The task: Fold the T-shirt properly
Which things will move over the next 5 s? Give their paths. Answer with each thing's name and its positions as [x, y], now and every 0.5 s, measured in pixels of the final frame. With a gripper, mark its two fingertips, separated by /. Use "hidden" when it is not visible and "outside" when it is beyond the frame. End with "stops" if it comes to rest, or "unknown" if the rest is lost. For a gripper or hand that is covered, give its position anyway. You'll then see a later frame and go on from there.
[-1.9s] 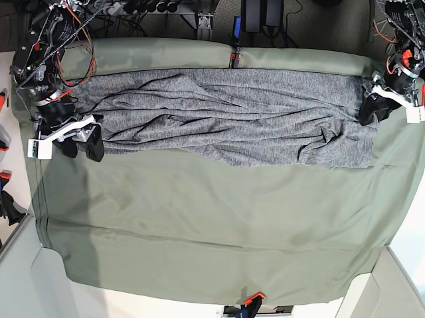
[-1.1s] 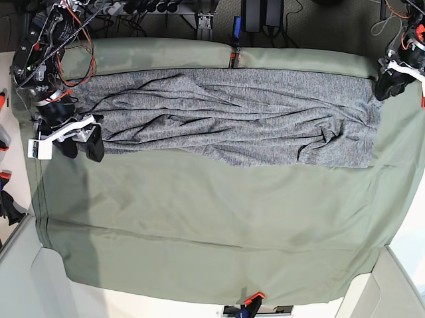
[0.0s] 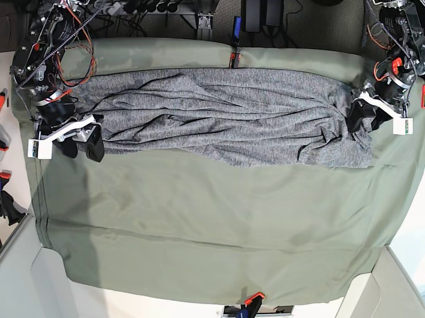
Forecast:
grey T-shirt: [226, 115] [226, 115] [226, 115] [225, 115] [217, 115] [203, 113] [192, 115] [187, 115] [185, 115] stops
robot's left gripper: [370, 128]/[352, 129] [383, 126]/[365, 127] [372, 131]/[356, 132] [351, 132]/[341, 132] [350, 136]/[348, 136] [290, 145]/[287, 144] [239, 158]/[236, 156] [218, 150]/[198, 136] [187, 138]/[170, 121] [181, 135]/[165, 117] [243, 159]/[224, 147]
robot's right gripper: [97, 167]/[76, 164] [97, 167]/[76, 164] [97, 167]/[76, 164] [97, 168]/[76, 164] [97, 167]/[76, 164] [98, 167]/[77, 164] [98, 166]/[77, 163] [98, 167]/[77, 164] [70, 162]/[49, 159] [68, 138]/[49, 133] [75, 137]/[57, 131]

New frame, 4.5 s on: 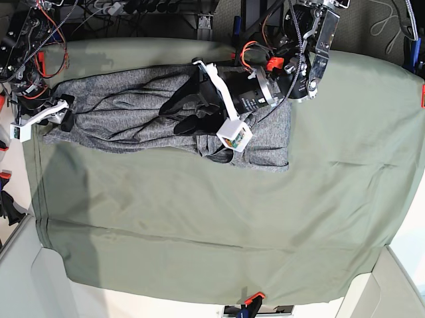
grey T-shirt: [183, 115] [183, 115] [183, 115] [183, 115] [202, 115] [221, 115] [235, 116] [236, 115] [236, 115] [236, 115] [239, 122]
robot's left gripper: [181, 135]/[165, 117] [243, 159]/[224, 147] [265, 133]/[250, 125] [260, 130]/[251, 126] [294, 154]/[285, 151] [320, 157]/[311, 154] [320, 156]/[312, 152] [328, 156]/[320, 153] [263, 93]/[261, 92] [262, 70]/[261, 69] [271, 107]/[269, 106]
robot's right gripper: [68, 138]/[49, 133] [75, 137]/[57, 131] [76, 138]/[59, 132] [74, 138]/[73, 137] [102, 148]/[102, 148] [224, 149]/[223, 150] [293, 150]/[275, 164] [294, 164]/[270, 182] [198, 214]/[198, 214] [200, 190]/[200, 190] [210, 169]/[210, 169]

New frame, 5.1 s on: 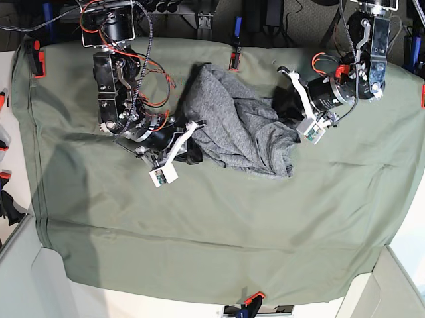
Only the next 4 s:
grey T-shirt: [239, 123] [250, 146] [236, 164] [236, 164] [237, 165] [240, 167] stops
robot's left gripper: [278, 115]/[276, 114] [282, 171]/[281, 170] [268, 206]/[267, 205] [281, 205]/[280, 204] [256, 190]/[255, 190] [262, 213]/[261, 212] [323, 105]/[321, 104] outside outside
robot's right gripper: [204, 169]/[204, 169] [196, 165]/[196, 165] [194, 160]/[194, 160] [192, 163]/[192, 163] [190, 162]/[190, 162] [185, 156]/[185, 156] [117, 119]/[117, 119] [113, 13]/[113, 13] outside

